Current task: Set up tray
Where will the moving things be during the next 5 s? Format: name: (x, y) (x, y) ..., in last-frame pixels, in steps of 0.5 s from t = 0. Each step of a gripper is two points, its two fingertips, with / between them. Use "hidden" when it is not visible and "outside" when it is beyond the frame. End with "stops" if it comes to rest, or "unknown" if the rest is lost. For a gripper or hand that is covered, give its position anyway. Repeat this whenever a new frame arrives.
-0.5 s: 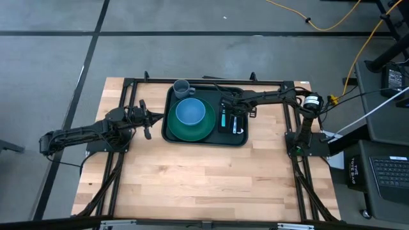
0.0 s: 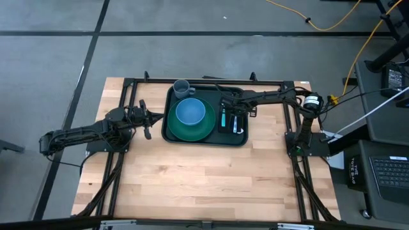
robot's right gripper: (235, 112)/(237, 113) (235, 113)/(237, 113) (234, 112)/(238, 113) (235, 109)/(239, 109) (240, 104)/(244, 103) (237, 113)/(237, 113) (236, 114)/(236, 114) (244, 116)/(244, 116) (243, 125)/(243, 125) (247, 129)/(247, 129) (247, 130)/(247, 129)

